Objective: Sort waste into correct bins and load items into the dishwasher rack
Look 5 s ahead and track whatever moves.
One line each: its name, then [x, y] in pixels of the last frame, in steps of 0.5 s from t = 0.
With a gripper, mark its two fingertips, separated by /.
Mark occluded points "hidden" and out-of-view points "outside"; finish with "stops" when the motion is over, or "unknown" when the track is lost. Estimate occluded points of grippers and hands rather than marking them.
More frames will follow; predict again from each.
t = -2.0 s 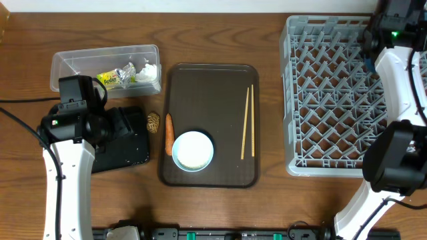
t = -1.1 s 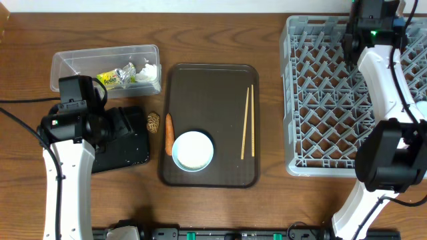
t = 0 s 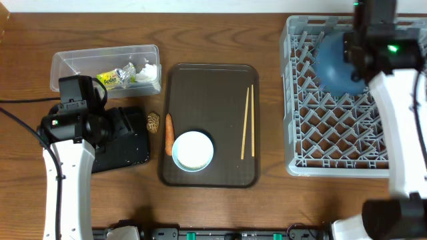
small light blue bowl: [193, 151] [193, 151] [193, 151] [193, 151] [193, 151] [193, 151] [193, 149] [184, 142] [168, 133] [143, 126] [120, 122]
white rice: [193, 151] [193, 151] [193, 151] [193, 151] [193, 151] [193, 151] [193, 149] [184, 143] [168, 135] [143, 129] [117, 126]
robot's left gripper: [106, 135]/[128, 124] [106, 135]/[128, 124] [106, 136]/[129, 125] [134, 136]/[156, 129] [188, 139]/[210, 138] [209, 149]/[224, 150] [213, 150]/[214, 150] [207, 152]/[207, 152] [198, 139]/[198, 139] [159, 122]/[160, 122] [135, 112]/[136, 112]
robot's right gripper: [364, 44]/[411, 42] [342, 52]/[386, 50] [253, 85]/[282, 73] [241, 100]/[271, 93] [299, 89]/[335, 92] [302, 89]/[338, 93] [302, 90]/[338, 94] [313, 95]/[351, 97] [325, 94]/[363, 99] stops

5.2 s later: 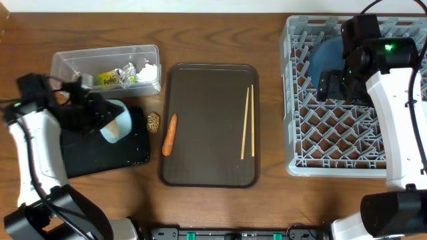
small light blue bowl: [113, 121] [107, 119] [116, 120] [118, 118] [119, 117] [123, 116] [128, 115] [161, 119] [197, 127] [213, 133] [214, 134]
white rice: [109, 125] [103, 132] [114, 139] [116, 143] stops
robot's left gripper: [121, 109]/[121, 108] [108, 107]/[108, 107] [113, 111]/[112, 111] [111, 108]/[111, 108] [112, 109]/[112, 109] [119, 113]/[119, 113] [118, 112]/[118, 111] [164, 112]/[164, 112] [219, 129]/[220, 129] [218, 130]/[230, 133] [145, 131]/[146, 131]
robot's right gripper: [325, 96]/[364, 101] [325, 96]/[364, 101] [325, 97]/[364, 101] [325, 97]/[364, 101] [327, 96]/[366, 101] [327, 96]/[366, 101] [327, 97]/[366, 101] [326, 97]/[365, 101] [325, 97]/[365, 101] [324, 97]/[364, 101] [279, 84]/[314, 82]

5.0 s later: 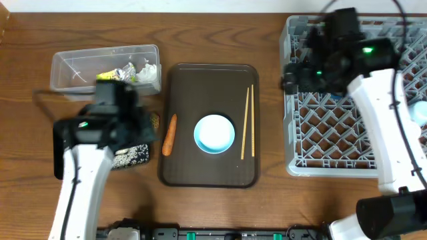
small light blue bowl: [214, 134] [214, 134] [214, 134] [214, 134] [222, 123] [282, 70] [376, 40] hidden hidden hidden hidden
robot's left gripper: [145, 131]/[146, 131] [124, 134]/[125, 134] stops
robot's right gripper: [279, 84]/[314, 82] [224, 102]/[254, 92] [217, 127]/[239, 119] [226, 136]/[232, 133] [234, 129]/[234, 129] [318, 59]/[318, 59] outside outside outside outside [402, 58]/outside

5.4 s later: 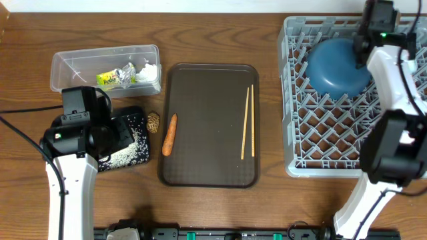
robot's left gripper: [124, 136]/[125, 136] [120, 138]/[129, 134] [123, 136]/[137, 131] [191, 120]/[205, 121] [235, 133]/[248, 137] [240, 136]/[249, 138] [242, 137]/[249, 139] [246, 140]/[248, 141] [242, 140]/[243, 140] [239, 126]/[241, 127] [239, 133]/[240, 133]
robot's right gripper: [380, 51]/[417, 47] [320, 60]/[352, 60] [260, 89]/[290, 84] [326, 86]/[365, 92] [356, 92]/[397, 105] stops

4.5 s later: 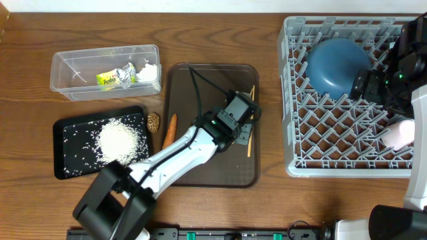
wooden chopstick: [243, 119] [244, 118] [234, 132] [234, 132] [235, 132] [235, 132] [243, 122] [271, 104] [291, 103] [296, 108] [296, 114]
robot's left gripper: [239, 126]/[241, 127] [239, 133]/[240, 133] [225, 145]/[235, 147] [231, 140]/[242, 142] [233, 142]/[237, 142] [233, 142]/[234, 142] [235, 134]/[236, 134] [282, 107]/[283, 108] [297, 112]/[297, 112] [298, 113]/[299, 113] [302, 116]/[303, 116]

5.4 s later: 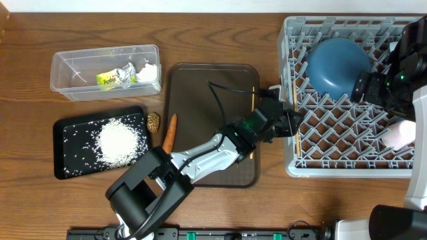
wooden chopstick: [252, 123] [252, 123] [252, 123] [252, 123] [252, 123] [252, 123] [253, 123] [253, 124] [254, 124] [247, 126] [243, 127]
robot's left gripper: [297, 117]/[305, 117] [256, 117]/[278, 119] [232, 122]/[252, 125] [239, 131]/[258, 136] [236, 130]/[250, 133] [236, 130]/[251, 134] [239, 133]/[254, 138] [241, 135]/[256, 140] [247, 133]/[262, 137] [245, 134]/[260, 138] [240, 108]/[269, 116]

